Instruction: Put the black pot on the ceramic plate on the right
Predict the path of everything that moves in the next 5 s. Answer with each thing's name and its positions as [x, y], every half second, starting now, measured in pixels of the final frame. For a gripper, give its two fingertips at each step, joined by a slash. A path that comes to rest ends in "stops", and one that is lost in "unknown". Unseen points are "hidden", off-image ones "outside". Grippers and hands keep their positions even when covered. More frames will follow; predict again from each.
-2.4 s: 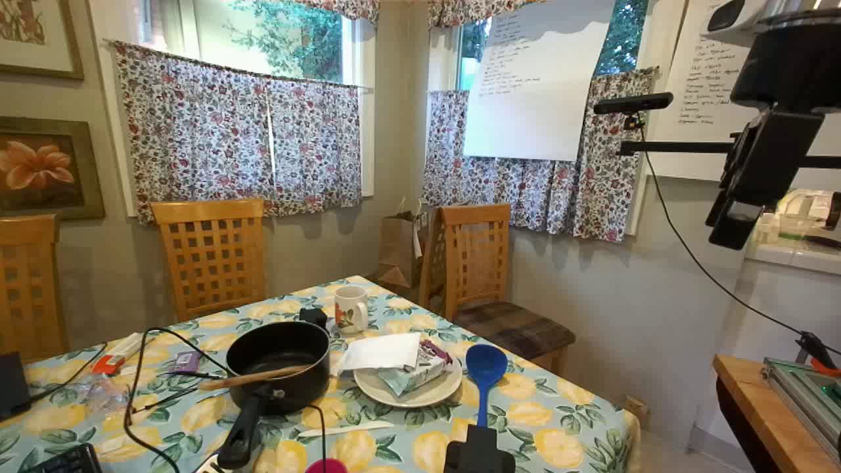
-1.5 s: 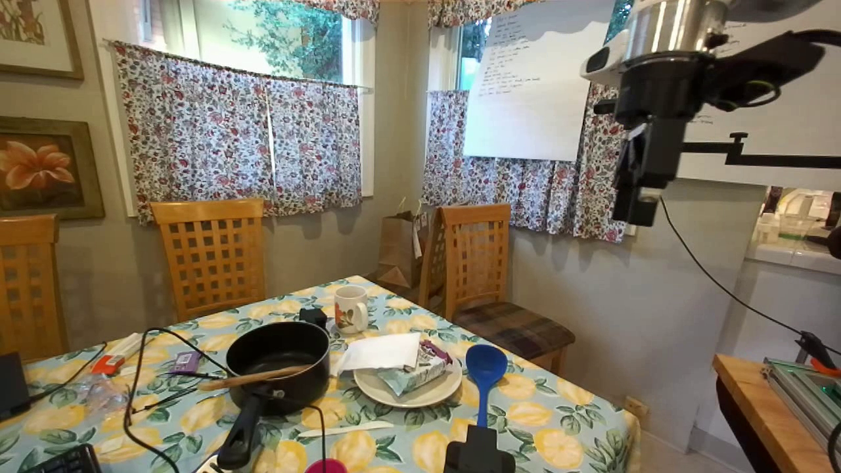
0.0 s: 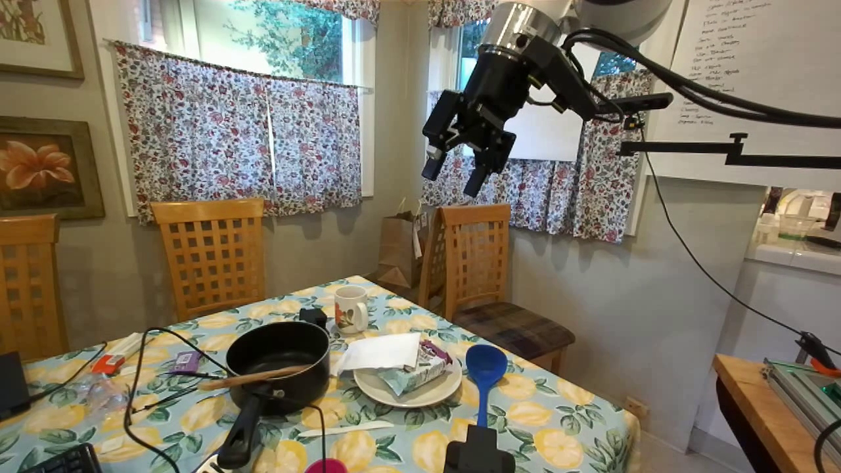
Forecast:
gripper: [468, 195]/[430, 179] [440, 200]/[404, 187] [391, 235]/[352, 229] [357, 268]/[311, 267] [350, 285]/[299, 278] [315, 319]/[264, 303] [305, 335]/[254, 316] [279, 358]/[229, 333] [264, 381]/[215, 353] [265, 376]/[219, 347] [258, 383]/[216, 356]

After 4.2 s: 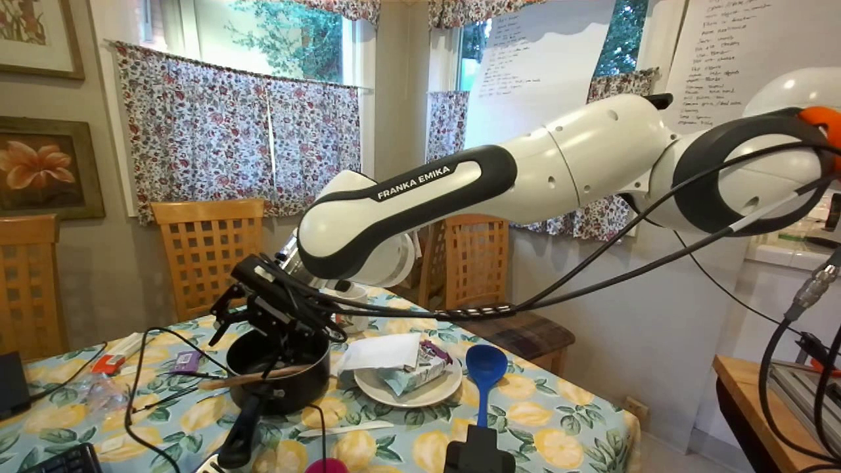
wooden spoon: [256, 377] [256, 376] [255, 376] [248, 376] [248, 375] [248, 374] [248, 374] [248, 374] [246, 375] [239, 376] [235, 375]
black cable: [184, 384] [183, 384] [183, 385] [179, 388] [179, 388] [179, 388] [179, 388] [179, 388] [179, 388] [177, 388] [169, 393]
gripper: [264, 374]/[217, 345] [264, 380]/[218, 351] [251, 384]/[218, 363] [234, 380]/[227, 376] [211, 360]/[208, 358] [249, 354]/[238, 344] [266, 372]/[233, 345] [272, 367]/[238, 334] [272, 375]/[244, 339] [271, 382]/[244, 345] [261, 383]/[233, 344]

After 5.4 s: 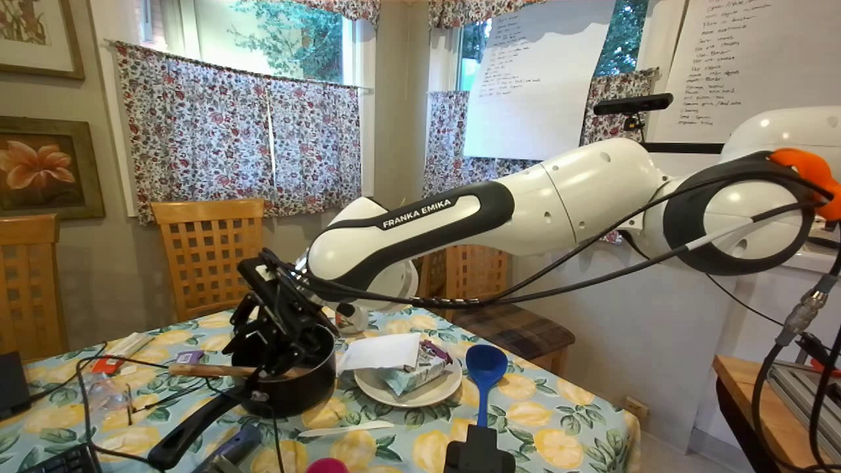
black pot: [273, 378] [273, 378] [273, 378] [273, 378] [273, 378] [273, 378] [273, 378] [273, 378] [265, 384] [254, 391] [244, 396]
wooden spoon: [238, 372] [239, 372] [239, 372] [239, 372] [239, 372] [239, 372] [239, 372] [239, 372] [230, 380] [219, 391] [210, 393]
black cable: [158, 398] [158, 398] [158, 398] [158, 398] [158, 398] [158, 398] [158, 398] [158, 398] [152, 411] [146, 427] [136, 431]
gripper: [251, 382]/[229, 353] [235, 360]/[231, 353] [242, 360]/[240, 356] [273, 350]/[261, 327] [279, 371]/[258, 339] [285, 374]/[265, 342] [305, 389]/[277, 363] [328, 385]/[299, 361] [329, 392]/[310, 378] [314, 393]/[312, 391] [293, 415]/[292, 414]

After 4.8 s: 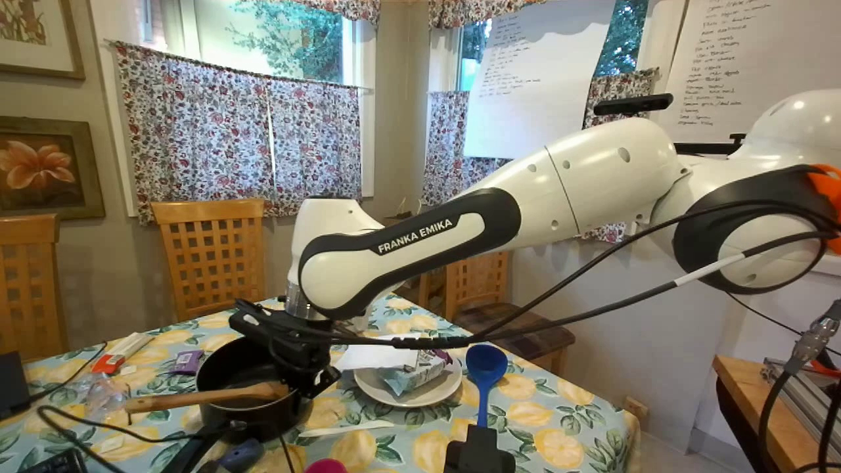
black pot: [247, 395] [238, 396] [242, 394] [255, 391] [278, 386] [334, 369] [397, 340] [383, 353] [375, 359] [379, 350] [391, 336]
wooden spoon: [213, 397] [205, 387] [212, 380] [219, 379] [239, 373] [307, 352] [377, 325] [357, 334] [347, 339] [351, 330] [365, 317]
black cable: [142, 436] [126, 424] [136, 417] [171, 422] [209, 430] hidden hidden hidden hidden hidden hidden
gripper: [300, 410]/[299, 409] [284, 419]/[283, 418] [295, 414]/[294, 413] [308, 404]/[306, 403] [334, 407]/[333, 405] [382, 400]/[381, 399] [449, 362]/[448, 361] [438, 373]/[436, 372] [431, 387]/[429, 386] [426, 372]/[424, 371] [429, 360]/[428, 359]

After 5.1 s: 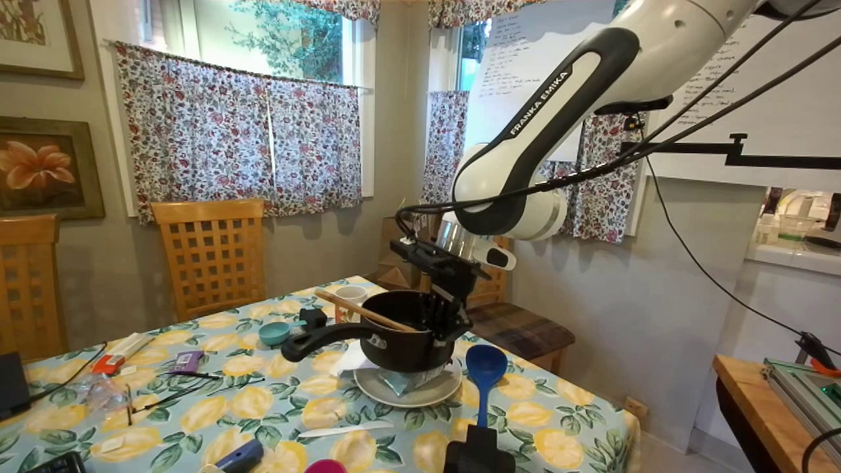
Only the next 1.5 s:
black pot: [394, 334] [403, 335] [392, 343] [388, 354]
wooden spoon: [371, 314] [379, 317] [363, 342] [361, 358]
gripper: [431, 357]/[430, 356] [438, 357]/[437, 356] [428, 355]/[423, 349] [420, 352]/[403, 330]

